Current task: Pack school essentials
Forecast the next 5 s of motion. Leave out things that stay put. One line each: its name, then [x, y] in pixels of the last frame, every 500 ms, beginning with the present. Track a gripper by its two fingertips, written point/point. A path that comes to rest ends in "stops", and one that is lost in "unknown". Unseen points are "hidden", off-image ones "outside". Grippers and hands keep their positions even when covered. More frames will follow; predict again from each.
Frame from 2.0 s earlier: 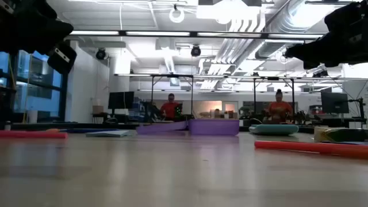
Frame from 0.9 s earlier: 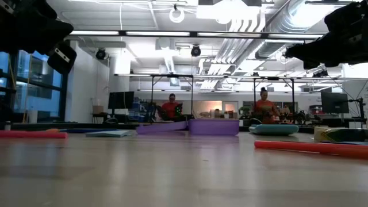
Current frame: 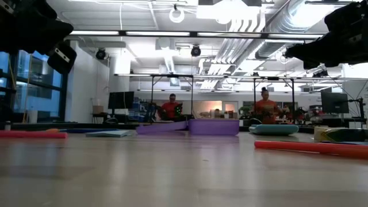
robot's right gripper: [286, 54]/[286, 54] [286, 54]/[286, 54] [286, 54]/[286, 54] [285, 55]/[285, 55] [288, 18]/[288, 18] outside outside [303, 59]/[313, 67] [326, 97]/[323, 101] [331, 116]/[314, 119] [327, 126]/[315, 128]

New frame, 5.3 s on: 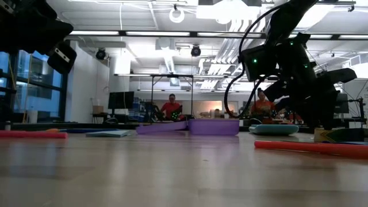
yellow and green crayon box: [347, 136] [347, 136] [347, 135] [336, 119] [286, 72] [239, 34] [223, 20] [223, 18] [221, 11] [212, 18] [210, 74]
robot's left gripper: [74, 30]/[74, 30] [74, 30]/[74, 30] [74, 30]/[74, 30] [74, 30]/[74, 30] [74, 30]/[74, 30] [74, 30]/[74, 30] outside outside outside outside outside
robot's right gripper: [328, 128]/[318, 130] [327, 128]/[321, 129] [327, 130]/[324, 131] [315, 110]/[315, 110] [281, 66]/[281, 66] [241, 33]/[241, 33] [235, 22]/[235, 22] [233, 19]/[233, 19] [230, 10]/[230, 10] [225, 16]/[225, 16] [219, 73]/[219, 73]

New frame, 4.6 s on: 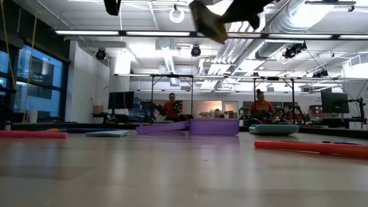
yellow and green crayon box: [209, 21] [210, 87] [210, 102] [209, 117] [210, 124] [210, 127] stops
robot's right gripper: [220, 23]/[220, 23] [219, 83]/[219, 83] [218, 111]/[218, 111] [220, 114]/[220, 114] [219, 114]/[222, 115] [217, 97]/[222, 99] [236, 28]/[236, 29] outside outside [281, 26]/[281, 26] outside

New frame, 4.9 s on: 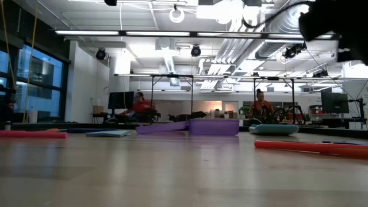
dark blue pen: [352, 144] [352, 144] [352, 144] [352, 144] [351, 144] [351, 145] [351, 143] [350, 132] [318, 74] hidden hidden
robot's right gripper: outside outside outside outside outside outside outside outside [346, 85]/[346, 85] [262, 11]/[262, 11] outside

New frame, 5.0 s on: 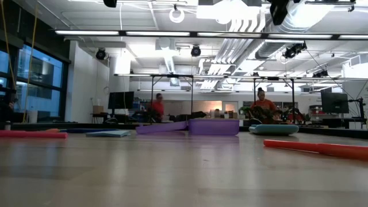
dark blue pen: hidden [232, 32] [221, 70] [214, 103] [215, 111] [216, 118] [215, 120] [214, 122] stops
robot's right gripper: outside [239, 29]/[239, 29] [236, 97]/[236, 97] [224, 115]/[224, 115] [223, 121]/[223, 121] [229, 123]/[229, 123] [230, 123]/[231, 123] [229, 123]/[232, 123] [206, 109]/[206, 109] [200, 115]/[200, 115] [197, 117]/[197, 117]

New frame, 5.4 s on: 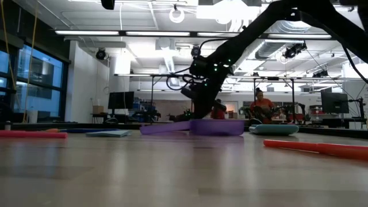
robot's right gripper: [194, 120]/[194, 120] [198, 116]/[198, 116] [221, 117]/[221, 117] [222, 122]/[222, 122] [223, 126]/[223, 126] [223, 123]/[223, 123] [226, 123]/[226, 123] [227, 98]/[227, 98] [245, 42]/[245, 42] outside outside

